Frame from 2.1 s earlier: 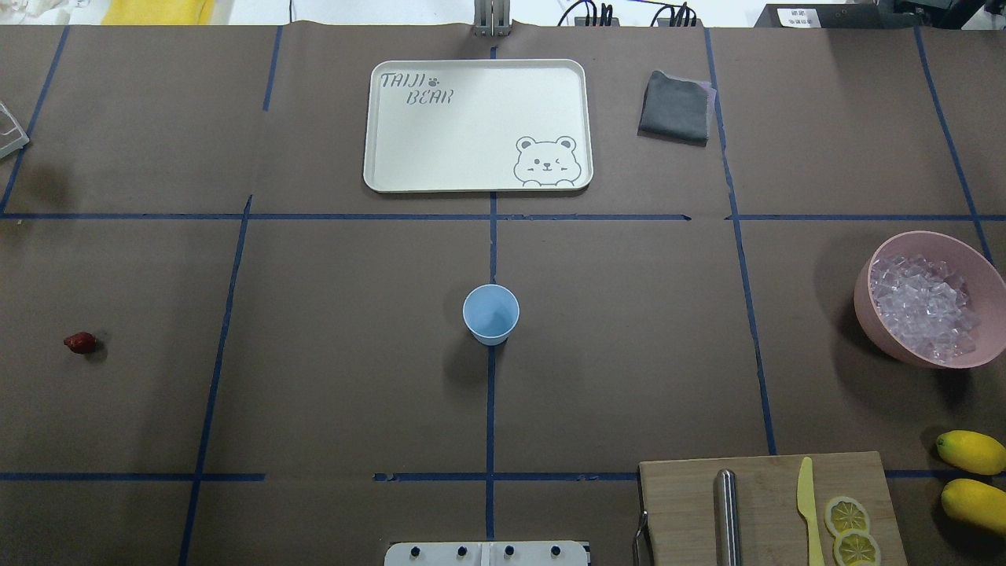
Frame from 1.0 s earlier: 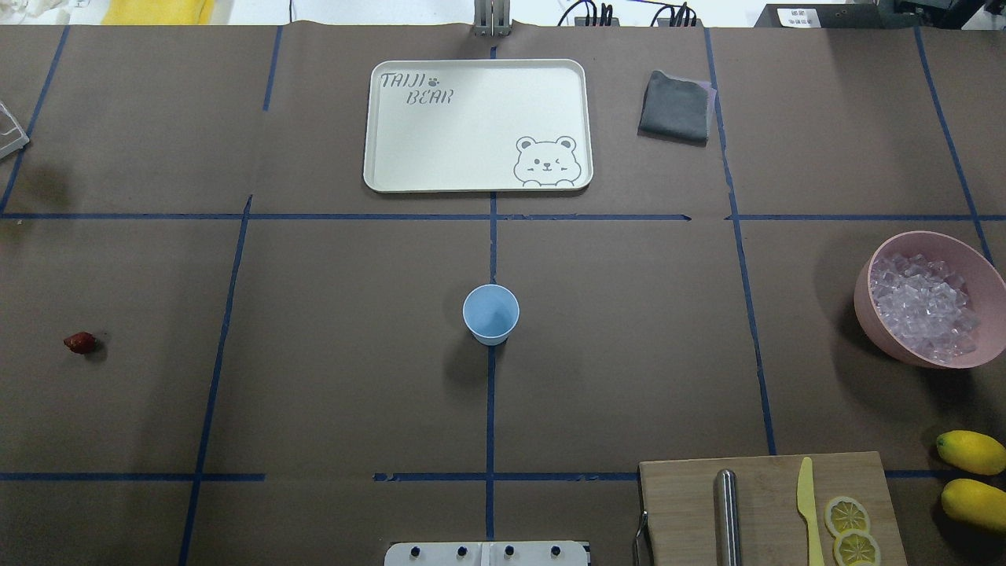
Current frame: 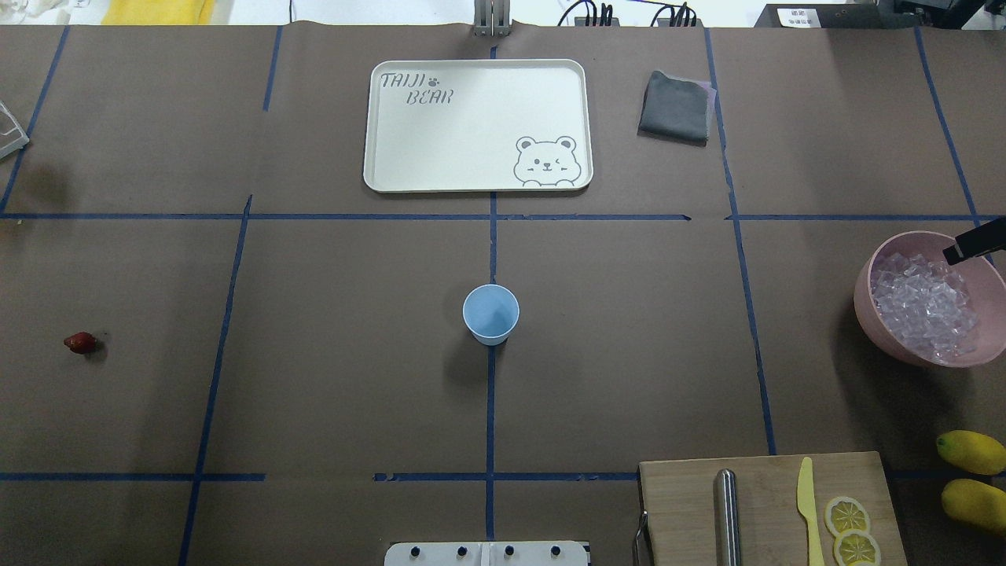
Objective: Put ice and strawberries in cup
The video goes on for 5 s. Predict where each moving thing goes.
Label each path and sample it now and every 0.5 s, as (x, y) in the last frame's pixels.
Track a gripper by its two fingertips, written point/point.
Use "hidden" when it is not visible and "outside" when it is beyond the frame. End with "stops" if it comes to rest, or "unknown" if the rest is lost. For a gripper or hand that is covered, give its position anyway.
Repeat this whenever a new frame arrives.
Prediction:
clear ice cube: (926, 316) (926, 316) (926, 316) (926, 316) (926, 316) (926, 316) (926, 316) (927, 314) (944, 283) (906, 242) (798, 220)
robot's right gripper: (951, 259)/outside (934, 289)/(991, 275) (929, 303)/(985, 288) (922, 310)/(978, 295) (918, 315)/(973, 299) (915, 316)/(969, 300) (923, 313)/(948, 306) (925, 310)/(943, 305) (941, 280)/(959, 275) (908, 234)/(926, 228) (790, 212)/(808, 208)

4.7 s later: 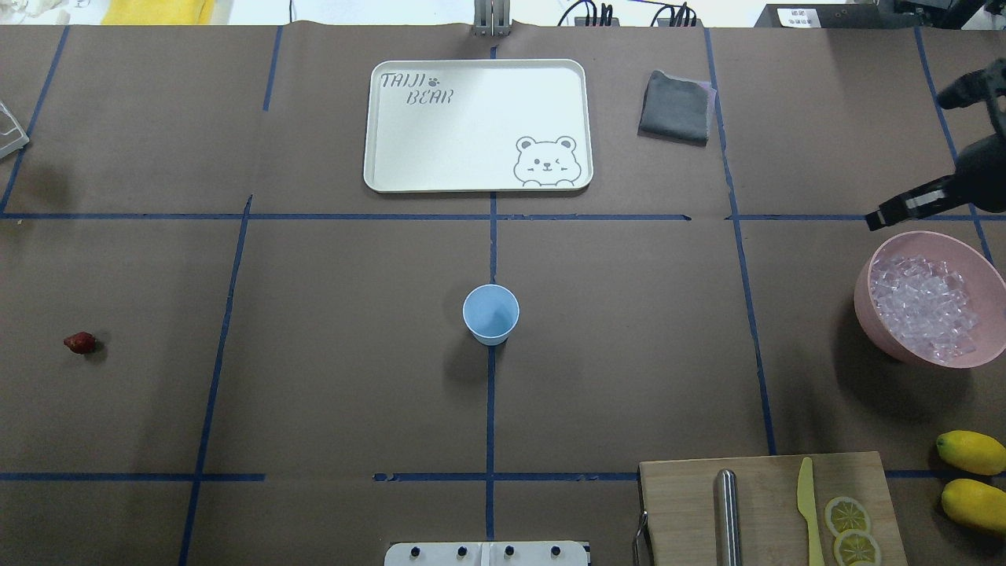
clear ice cube: (874, 228) (735, 214) (594, 242) hidden hidden (489, 327) stops
robot's right gripper: (868, 223)/(886, 218) (719, 210)/(738, 206) (564, 240)/(585, 237) (483, 280)/(504, 277) (485, 299)/(505, 296) (474, 303)/(514, 297) (462, 302)/(527, 293) (515, 280)/(580, 267) (653, 260)/(715, 240) (797, 243)/(852, 217) (898, 254)/(945, 223)

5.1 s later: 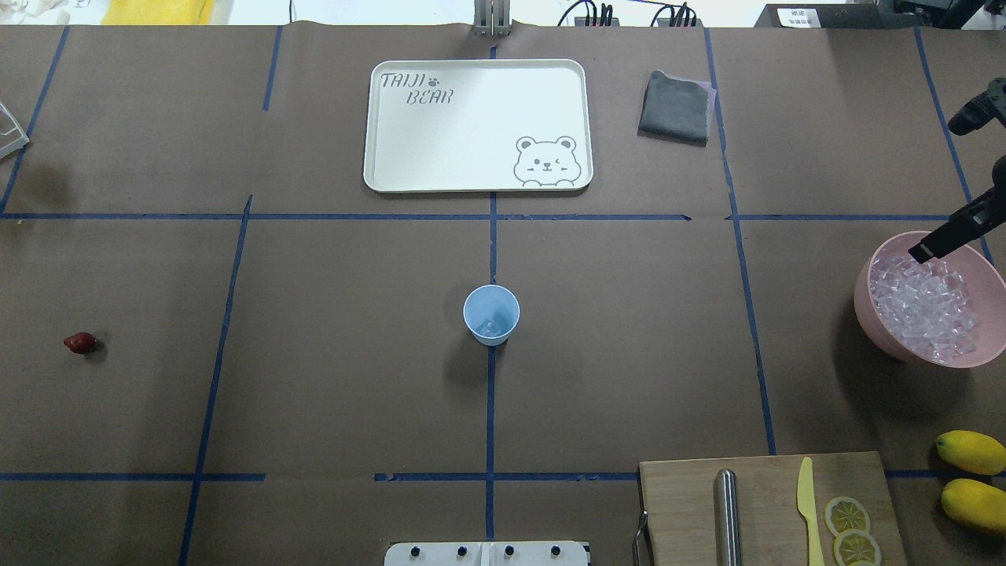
robot's right gripper: (916, 257)/(962, 225) (944, 267)/(988, 235) (933, 257)/(976, 226) (928, 251)/(971, 221) (915, 244)/(960, 218) (898, 274)/(941, 247) (888, 296)/(927, 269) (884, 302)/(922, 275) (887, 305)/(924, 278) (896, 304)/(914, 291) (900, 298)/(910, 291)

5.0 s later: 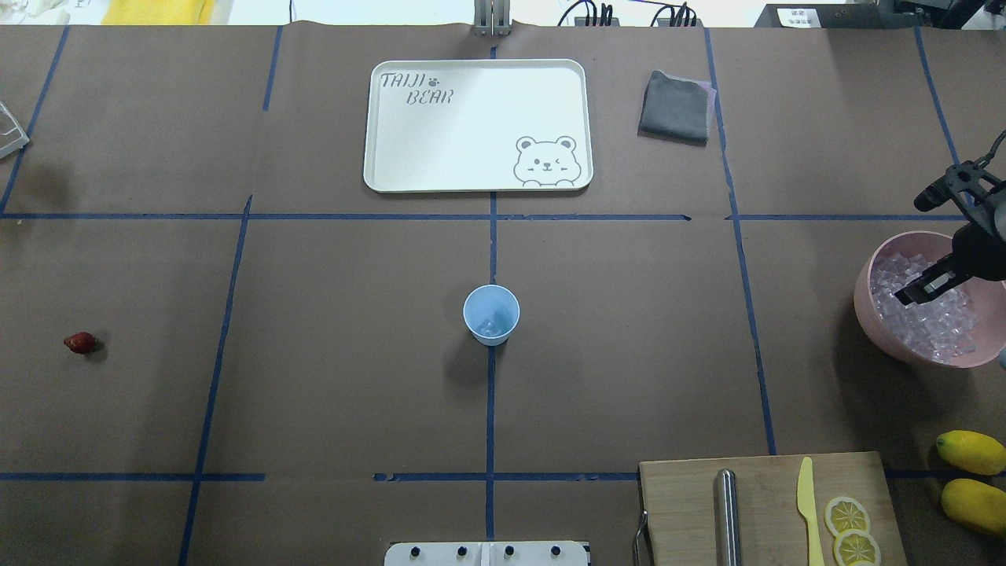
clear ice cube: (904, 303) (918, 278) (889, 256) (788, 244) (658, 261) (551, 287) (494, 310) (489, 317) stops
robot's right gripper: (900, 298)/(910, 291) (916, 274)/(927, 268) (898, 240)/(912, 236) (783, 231)/(798, 229) (644, 254)/(660, 253) (537, 278)/(553, 278) (491, 301)/(506, 301) (487, 308)/(502, 308) (467, 307)/(517, 306) (470, 290)/(535, 287) (583, 266)/(648, 255)

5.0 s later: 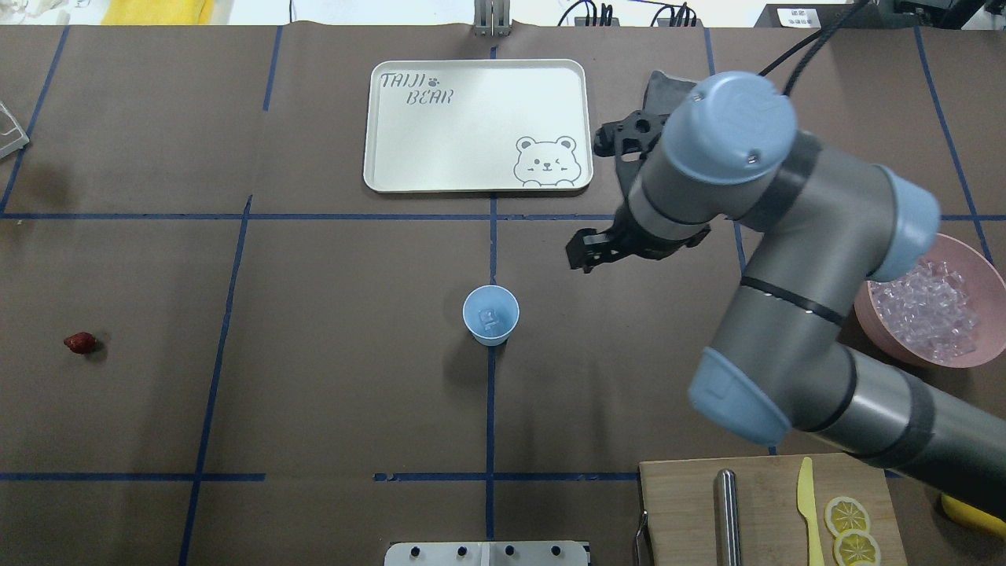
robot's right gripper: (583, 266)/(649, 254) (718, 260)/(780, 239) (815, 258)/(873, 235) (879, 275)/(931, 251) (900, 281)/(947, 258) (912, 291)/(958, 269) (918, 295)/(963, 275) (922, 299)/(962, 281) (924, 299)/(961, 283) (927, 296)/(950, 287) (937, 287)/(950, 282)

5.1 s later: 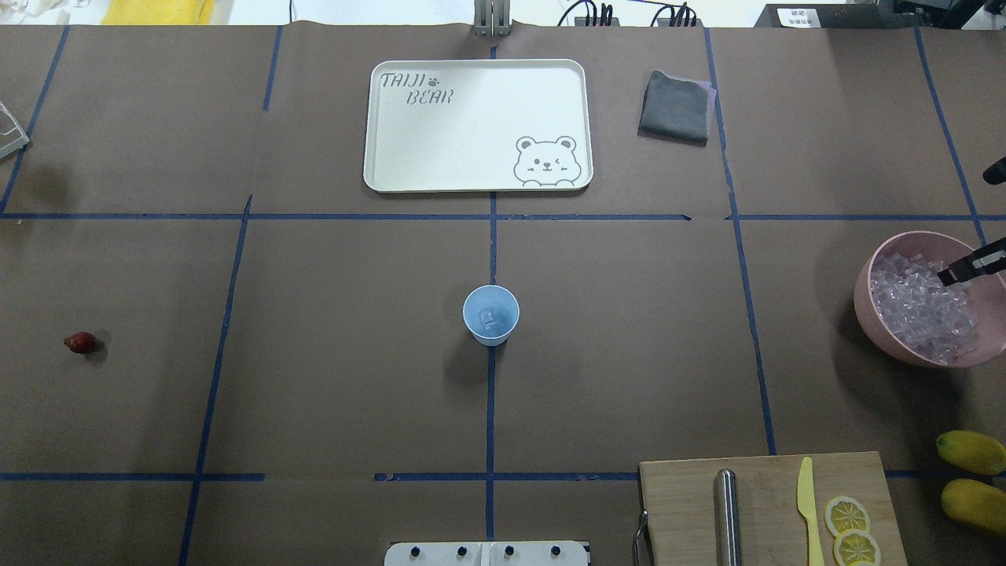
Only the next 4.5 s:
clear ice cube: (953, 286) (967, 258) (917, 238) (836, 217) (724, 218) (620, 245) (545, 293) (495, 310) (490, 314) (494, 321)
robot's right gripper: (944, 279)/(957, 274) (959, 248)/(973, 243) (923, 223)/(938, 219) (823, 206)/(837, 204) (701, 211)/(717, 210) (606, 239)/(623, 239) (531, 285)/(550, 285) (489, 297)/(507, 297) (481, 296)/(499, 296) (465, 295)/(520, 295)

